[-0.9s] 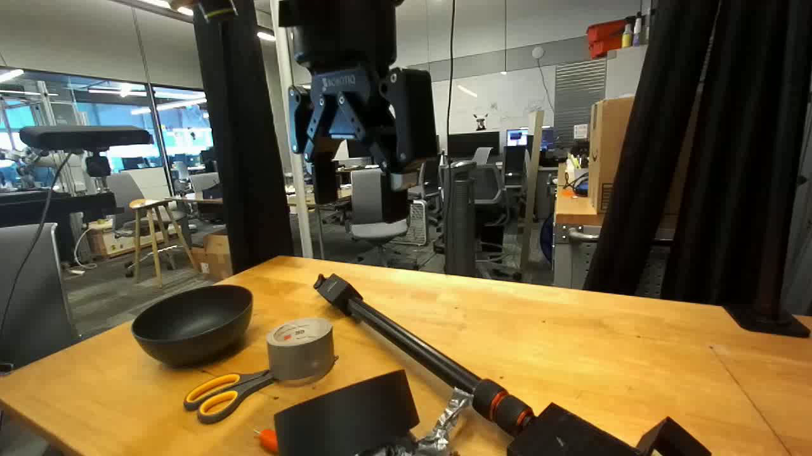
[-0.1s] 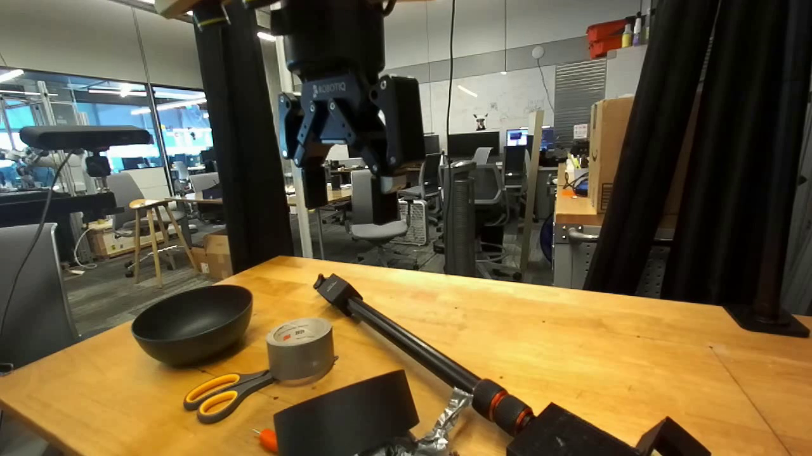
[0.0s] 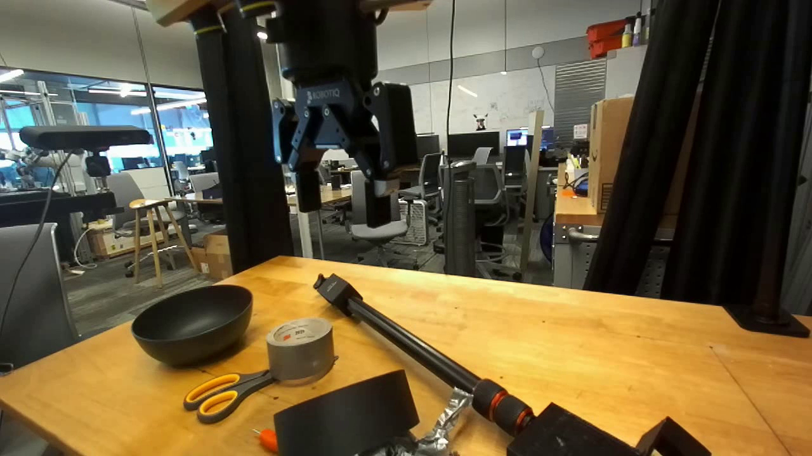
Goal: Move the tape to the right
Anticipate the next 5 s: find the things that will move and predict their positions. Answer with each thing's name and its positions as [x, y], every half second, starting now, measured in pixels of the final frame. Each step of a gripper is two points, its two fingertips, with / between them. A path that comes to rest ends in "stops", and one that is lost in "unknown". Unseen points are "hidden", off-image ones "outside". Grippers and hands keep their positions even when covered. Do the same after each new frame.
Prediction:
gripper: [379, 225]/[315, 212] [338, 254]/[276, 249] [332, 262]/[274, 260] [328, 271]/[275, 270] [331, 293]/[277, 288] [359, 307]/[301, 297] [351, 322]/[291, 312] [345, 335]/[284, 325] [348, 330]/[290, 323] [348, 338]/[293, 330] [338, 351]/[296, 342]

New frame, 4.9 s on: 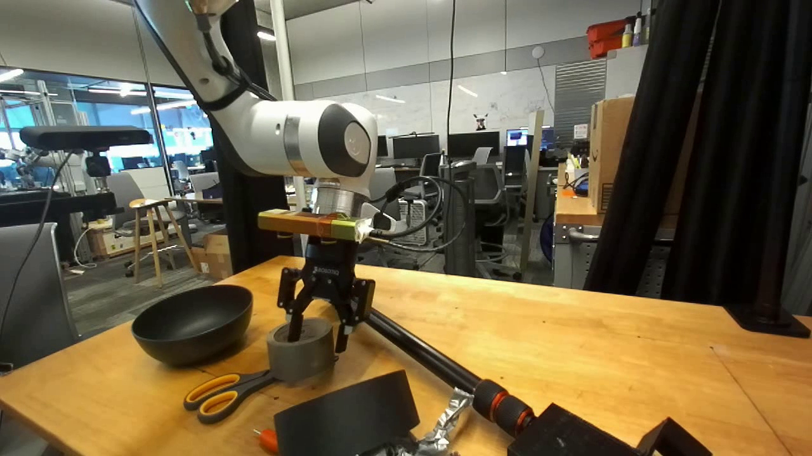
gray duct tape roll: [301, 350] [297, 349] [303, 333] [381, 305] [459, 276] [534, 252] [562, 294] [554, 313] [545, 332] [542, 341] [543, 343]
gripper: [340, 350]/[295, 340] [325, 350]/[310, 347] [333, 336]/[325, 335] [392, 273]/[384, 273] [481, 233]/[472, 233] [579, 257]/[568, 257] [604, 301]/[593, 301] [582, 330]/[571, 329] [578, 344]/[568, 343] [586, 353]/[559, 348] [587, 354]/[558, 348]

